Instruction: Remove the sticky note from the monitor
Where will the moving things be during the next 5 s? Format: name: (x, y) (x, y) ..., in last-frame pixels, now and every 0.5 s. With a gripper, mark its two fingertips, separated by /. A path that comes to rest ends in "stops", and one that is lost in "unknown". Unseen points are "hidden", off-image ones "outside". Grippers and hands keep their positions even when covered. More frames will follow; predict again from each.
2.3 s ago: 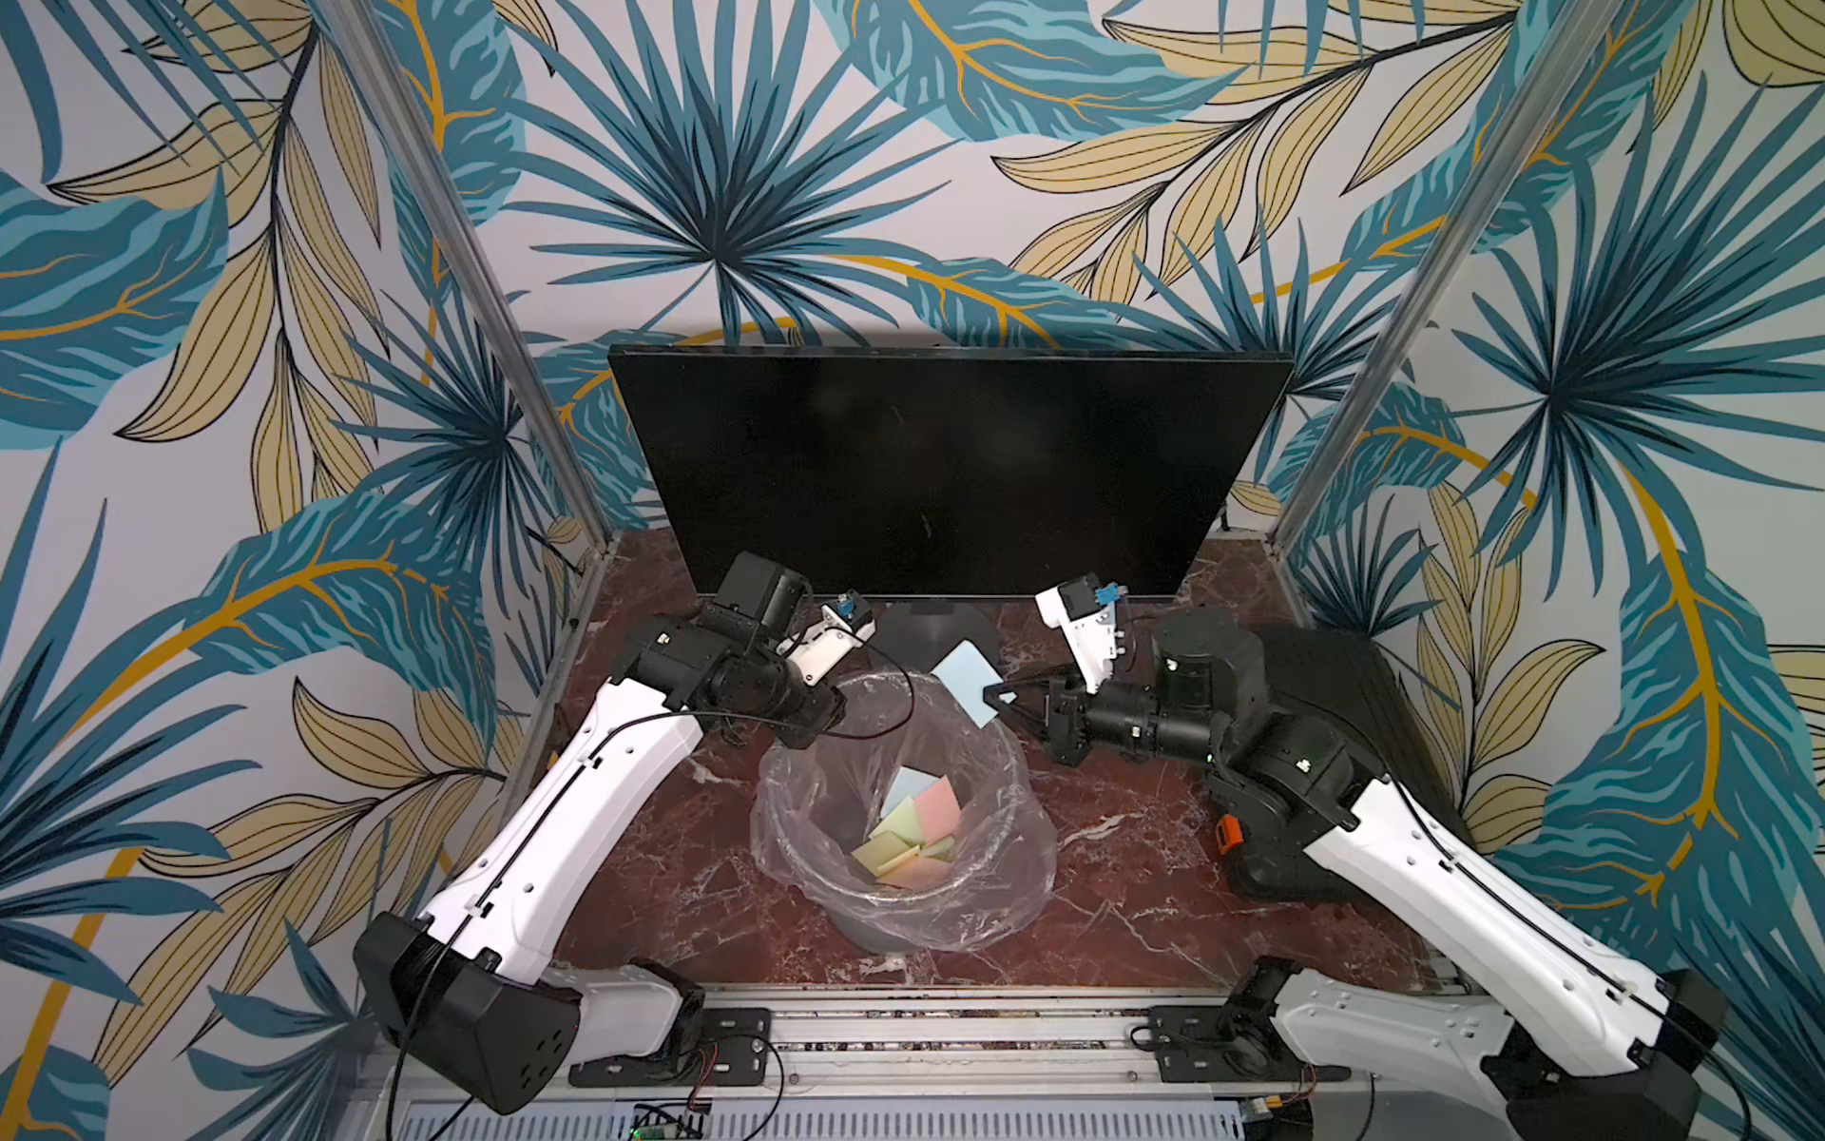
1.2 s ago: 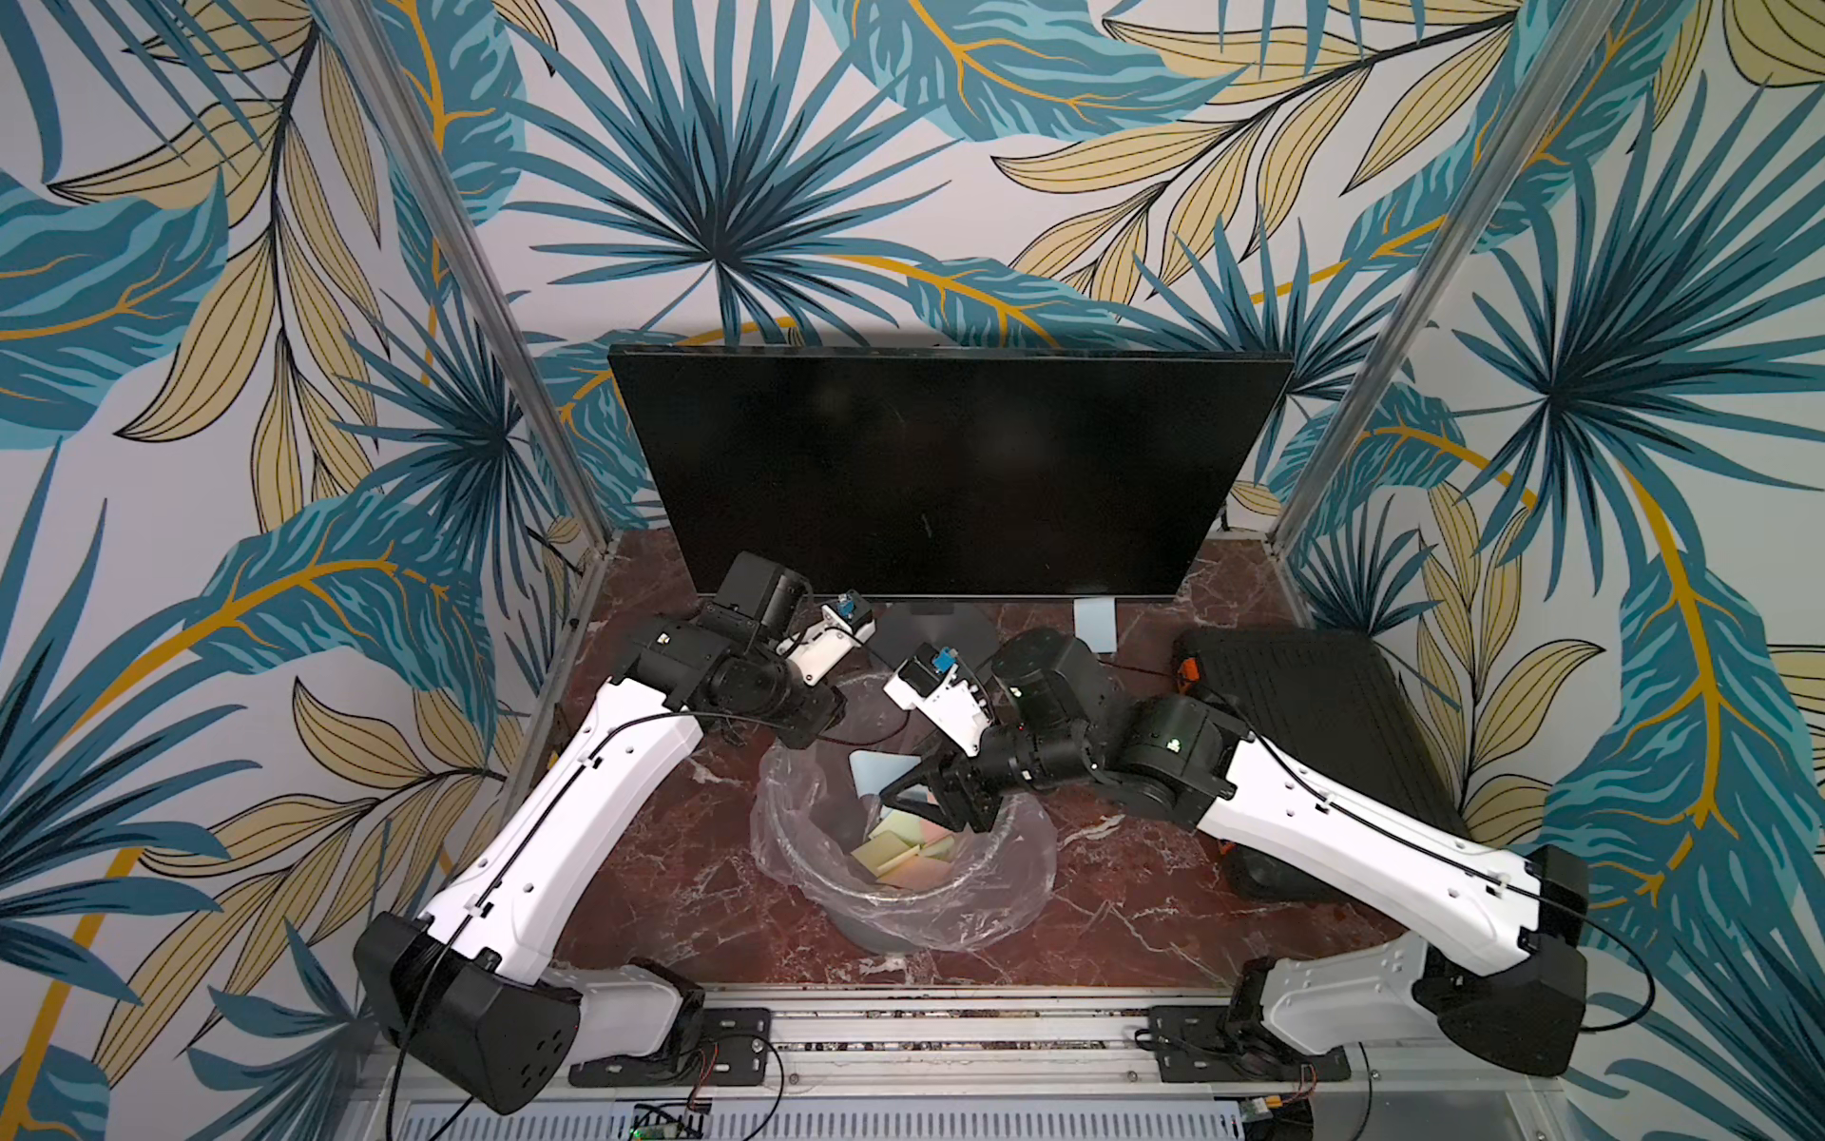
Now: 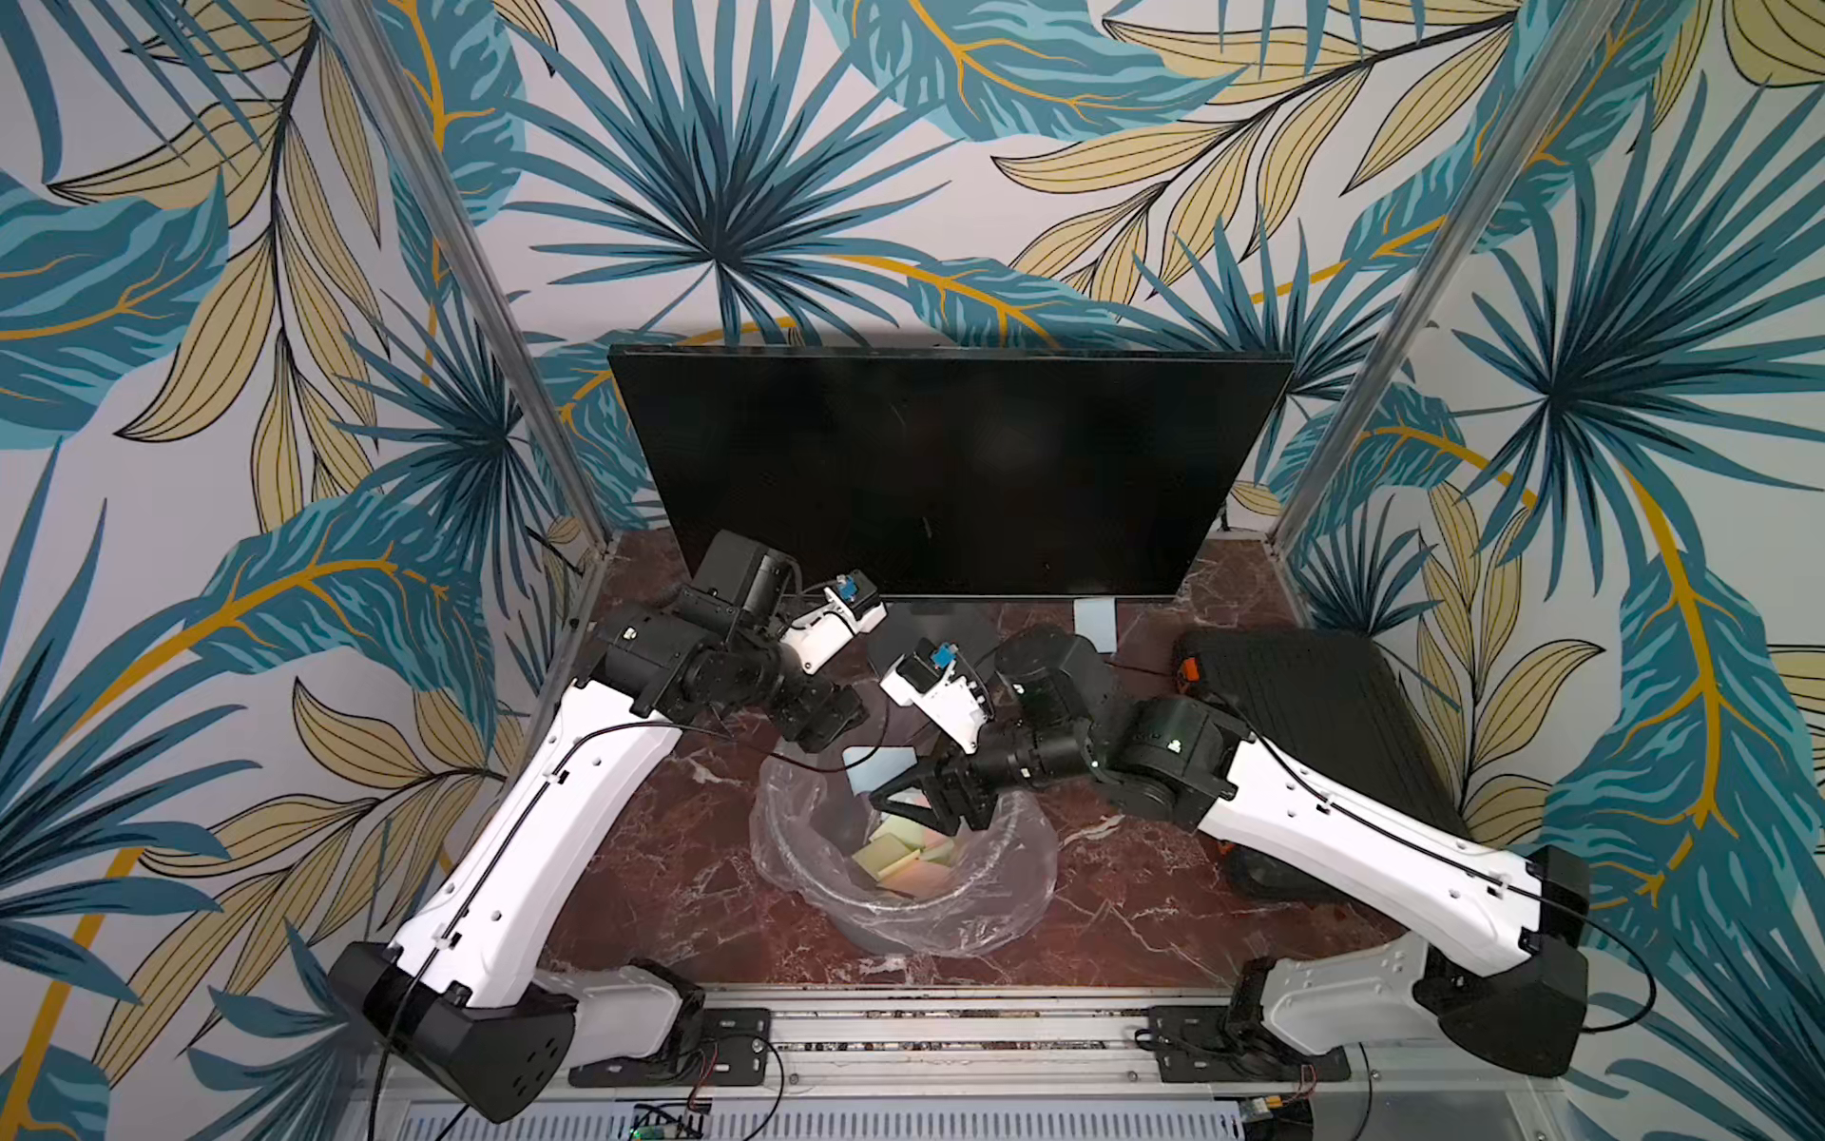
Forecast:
light blue sticky note: (878, 770) (885, 766) (892, 762) (892, 760) (898, 759) (910, 762) (895, 818) (884, 859) stops
robot's left gripper: (823, 666)/(866, 718) (842, 696)/(878, 752) (826, 701)/(862, 760) (831, 677)/(874, 752) (844, 678)/(882, 758) (839, 680)/(878, 758) (838, 680)/(877, 760) (825, 657)/(869, 736) (799, 659)/(847, 723) stops
robot's right gripper: (873, 802)/(894, 760) (872, 796)/(894, 755) (877, 786)/(903, 742) (880, 789)/(906, 742) (875, 787)/(898, 740) (883, 781)/(901, 732) (882, 781)/(901, 734) (888, 760)/(912, 716) (993, 667)/(1028, 658) (1069, 657)/(1110, 667) (1099, 665)/(1136, 686)

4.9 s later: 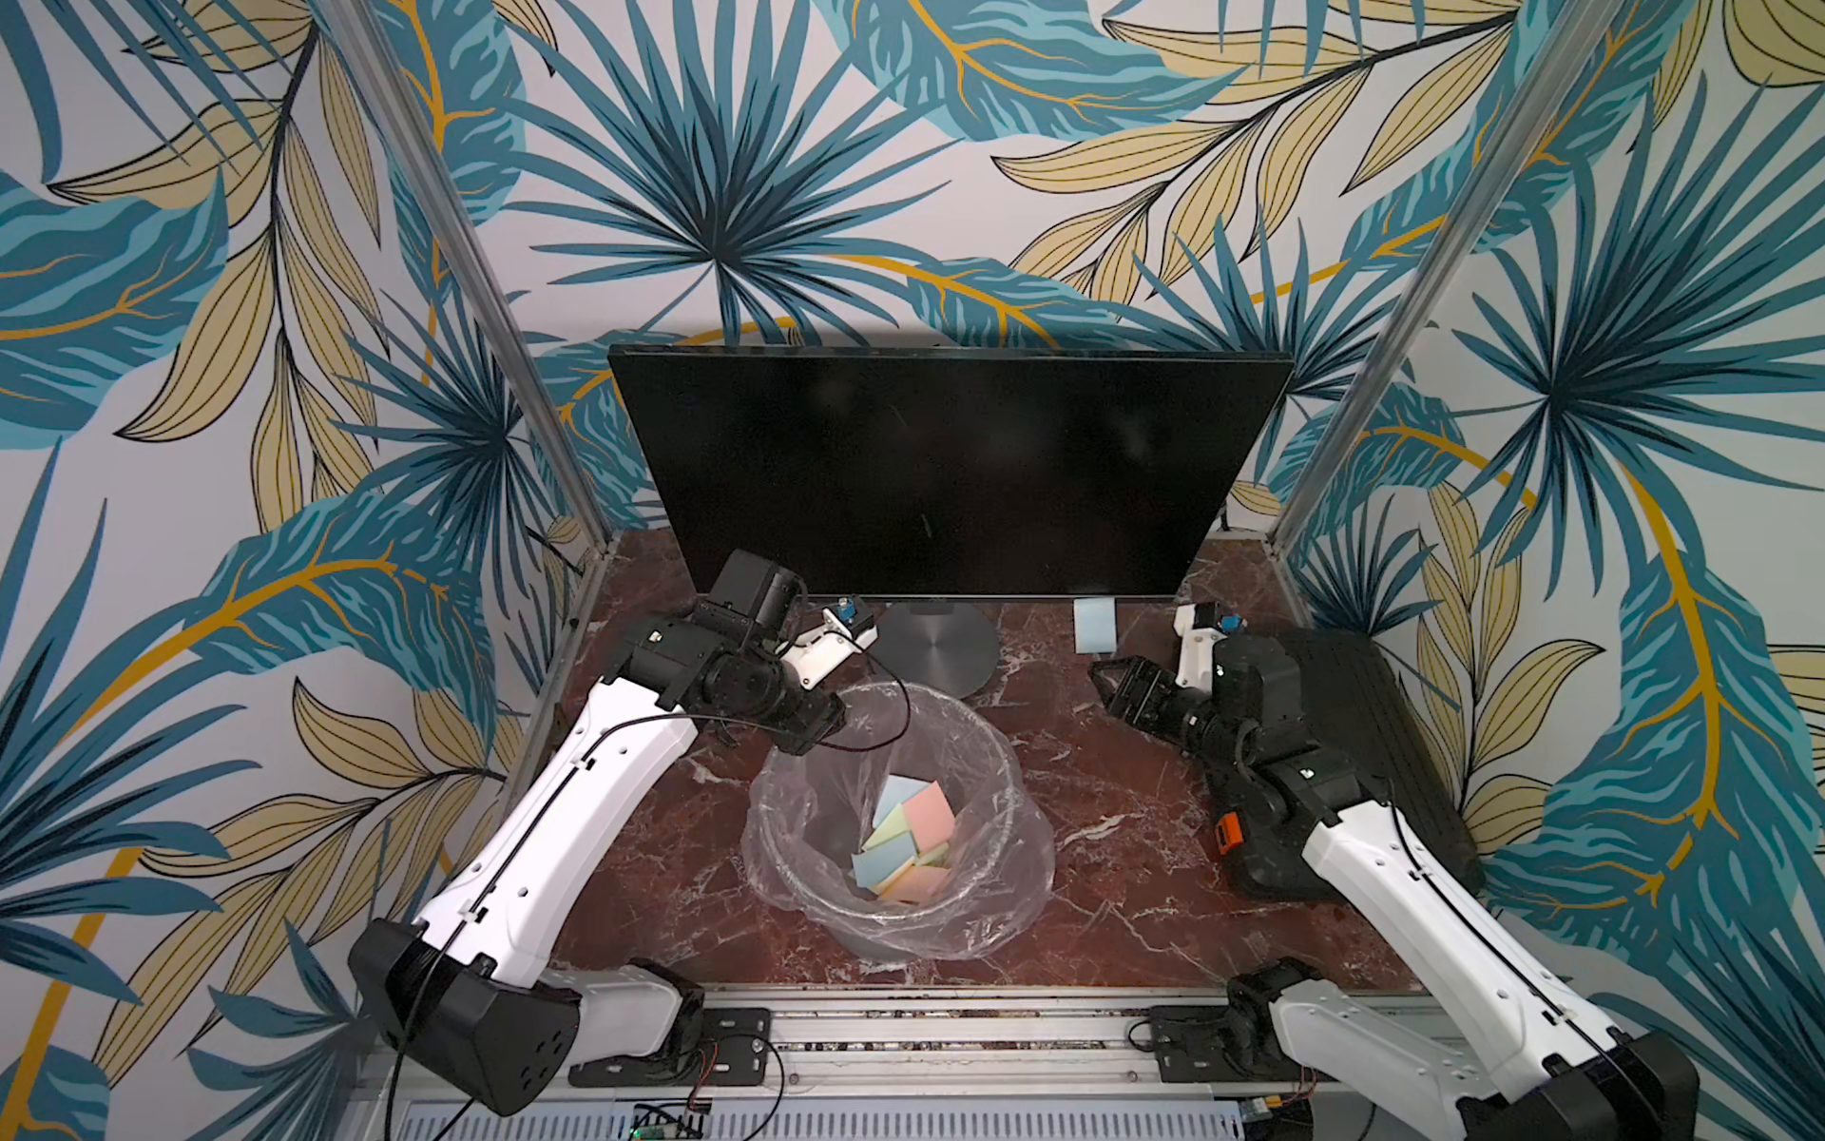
robot's right gripper: (1092, 668)/(1131, 686) (1094, 657)/(1126, 682) (1087, 642)/(1116, 666) (1082, 638)/(1109, 660) (1080, 632)/(1106, 650) (1080, 631)/(1102, 646) (1083, 625)/(1105, 638) (1083, 617)/(1112, 634) (1080, 625)/(1113, 644) (1070, 621)/(1100, 635) (1076, 623)/(1095, 631)

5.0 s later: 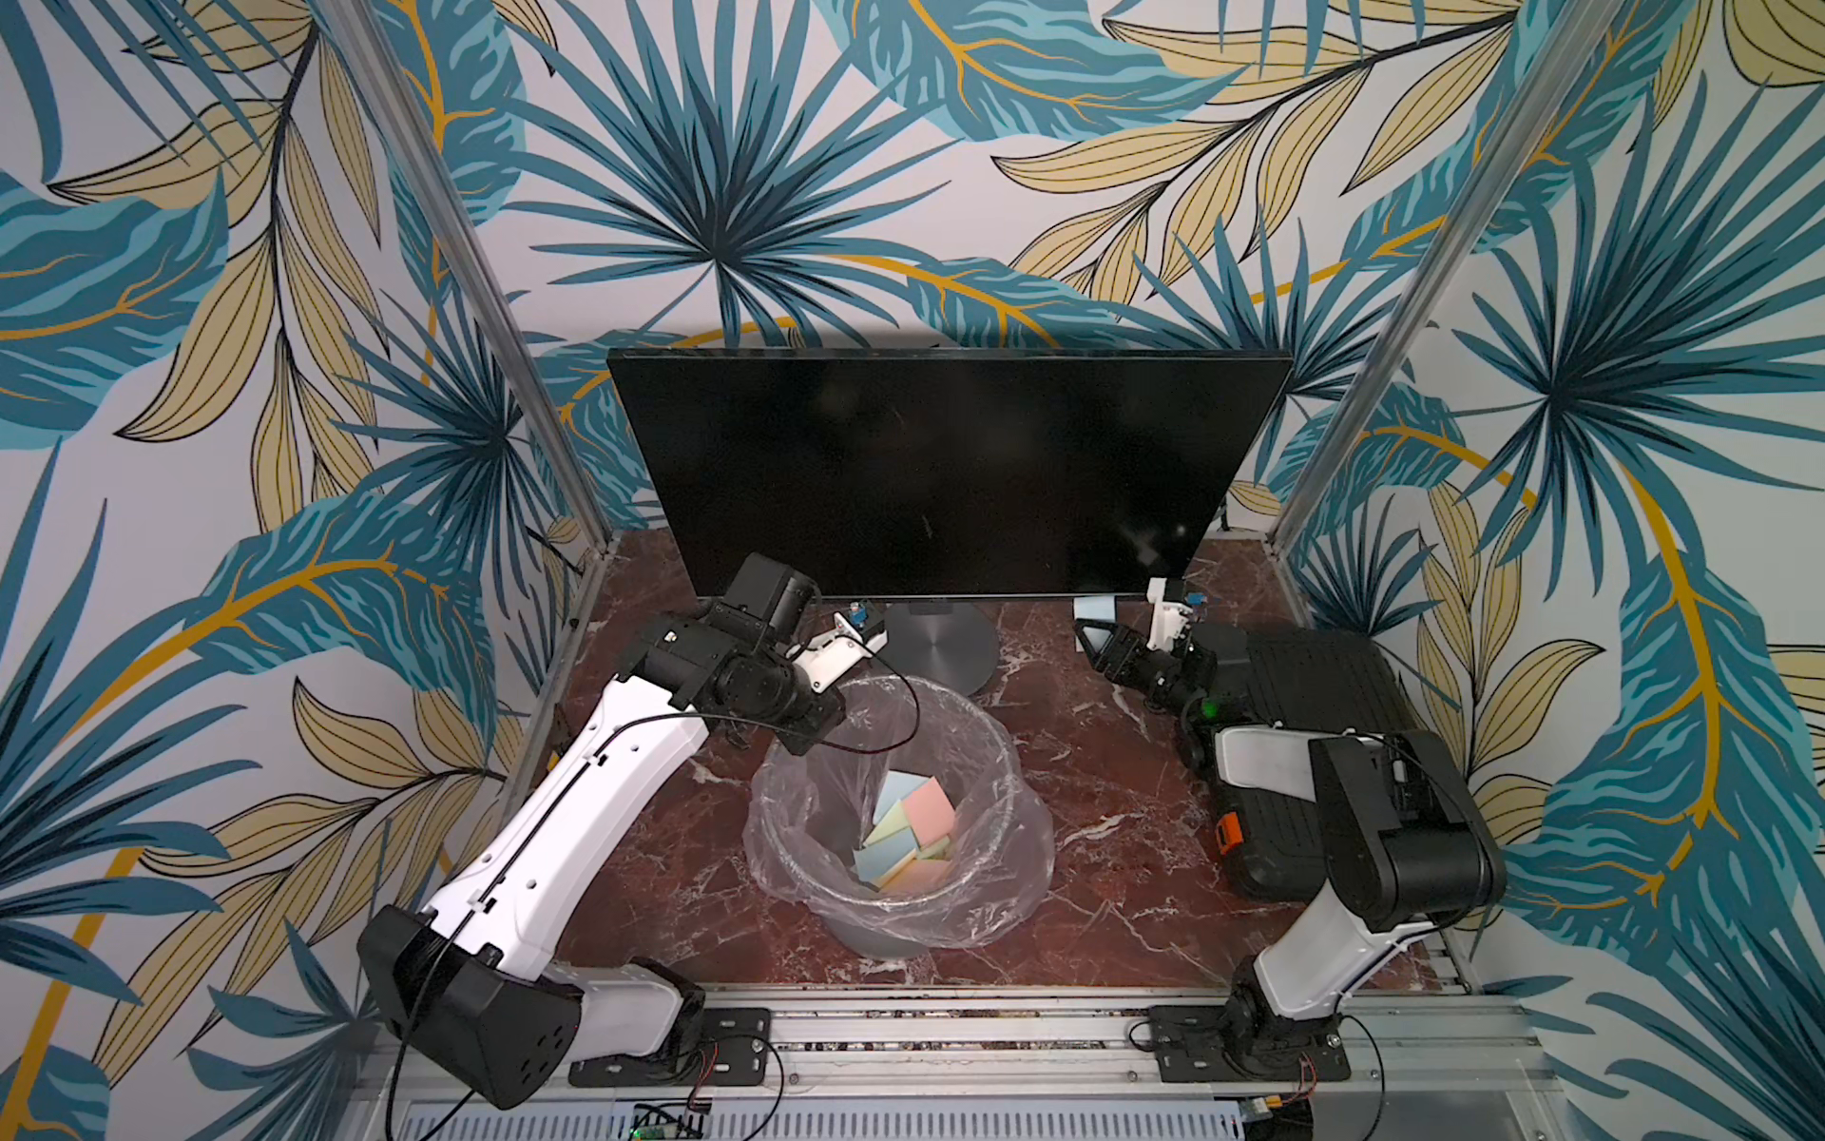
light blue sticky note: (1095, 619) (1096, 622) (1100, 622) (1106, 625) (1127, 643) (1129, 633) (952, 727) (881, 819) stops
robot's left gripper: (827, 703)/(840, 719) (827, 703)/(840, 719) (827, 703)/(840, 719) (827, 703)/(840, 719) (826, 703)/(839, 718) (826, 703)/(839, 718) (825, 702)/(840, 719) (817, 691)/(846, 724) (806, 646)/(860, 711) (803, 676)/(847, 758) (832, 712)/(867, 795)
robot's right gripper: (1076, 623)/(1095, 631) (1090, 625)/(1100, 628) (1099, 629)/(1100, 630) (1105, 632)/(1106, 632) (1129, 661)/(1130, 661) (1127, 643)/(1128, 643) (958, 737)/(959, 736) (885, 801)/(908, 761) (878, 787)/(907, 743) stops

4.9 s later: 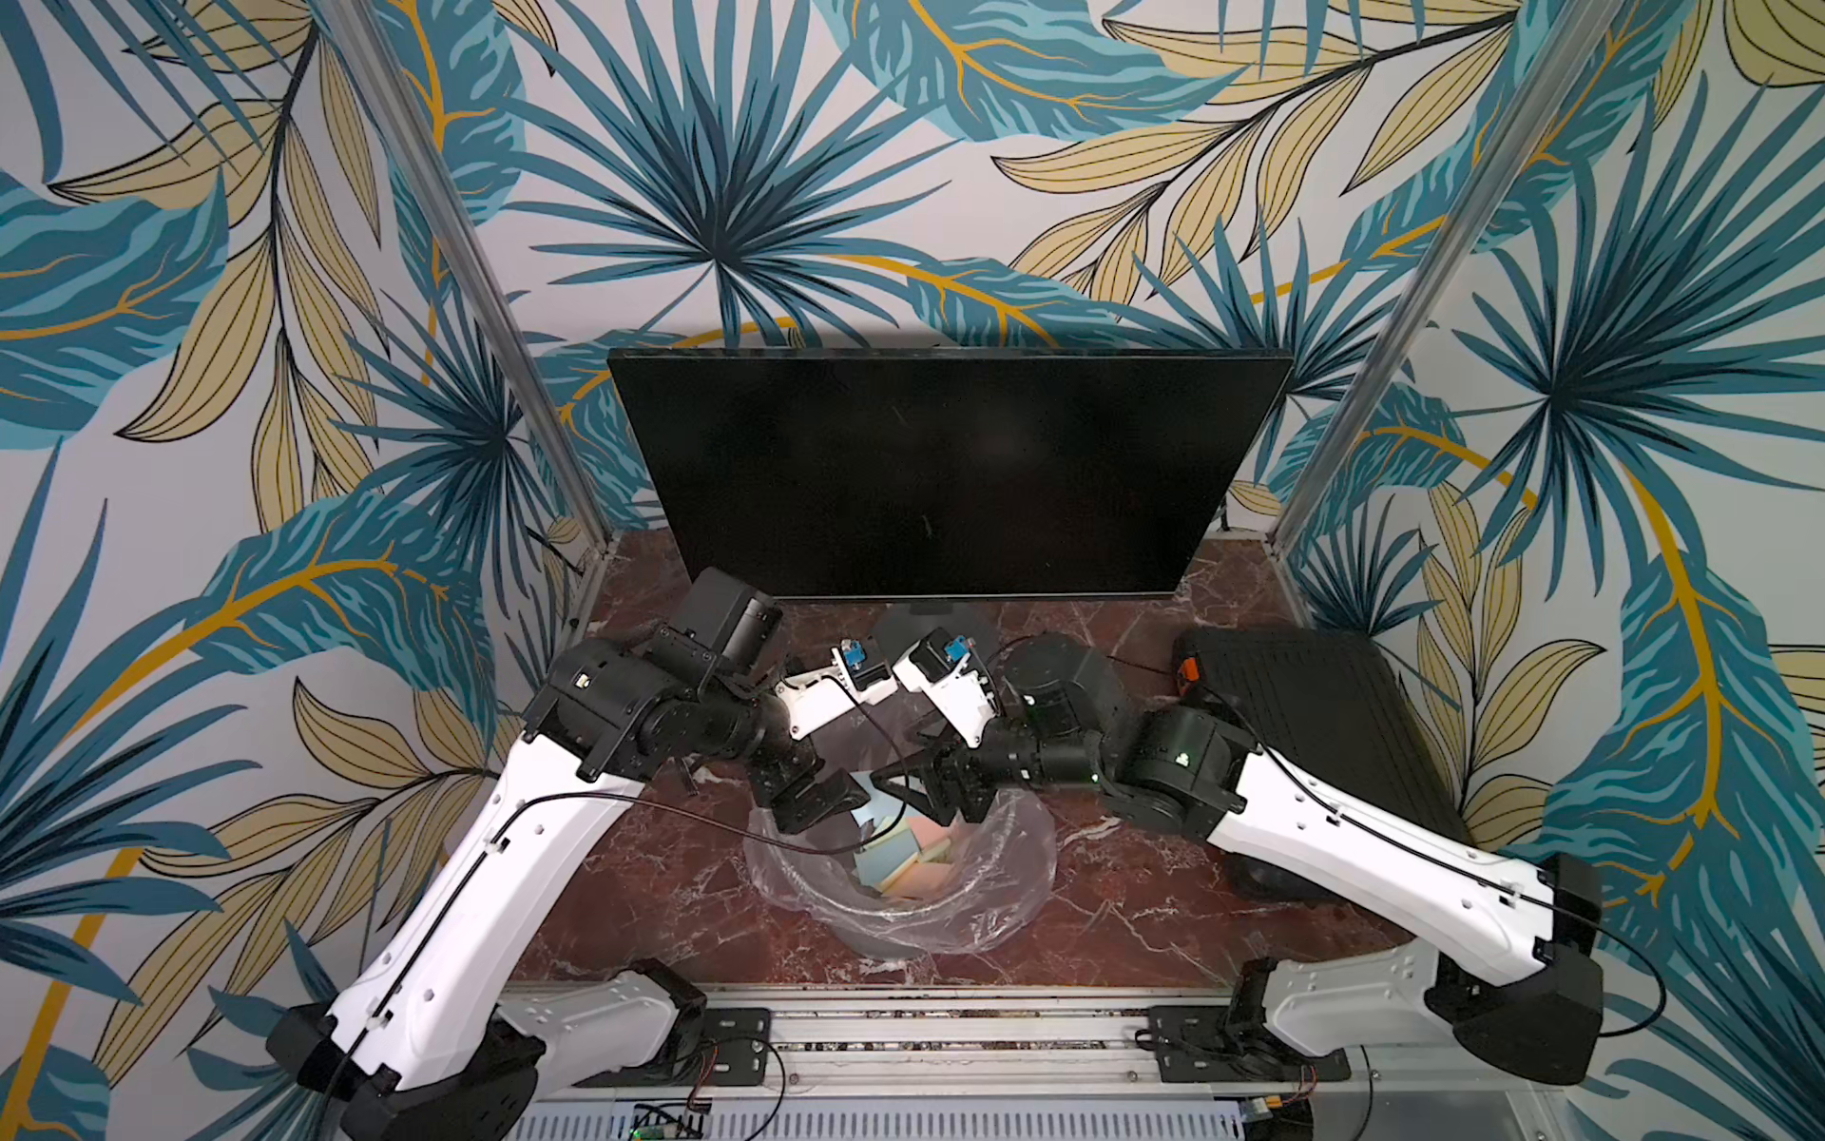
light blue sticky note: (875, 802) (915, 824) stops
robot's left gripper: (832, 716)/(865, 801) (820, 683)/(864, 761) (787, 651)/(841, 724) (656, 623)/(738, 660) (641, 703)/(719, 718) (654, 689)/(728, 699) (690, 678)/(758, 688) stops
robot's right gripper: (874, 780)/(904, 736) (882, 778)/(910, 733) (942, 717)/(988, 675) (1115, 646)/(1188, 644) (1118, 705)/(1197, 713) (1121, 696)/(1201, 699) (1129, 703)/(1210, 706) (1128, 708)/(1210, 707) (1145, 699)/(1224, 699) (1152, 690)/(1226, 694) (1148, 679)/(1220, 683)

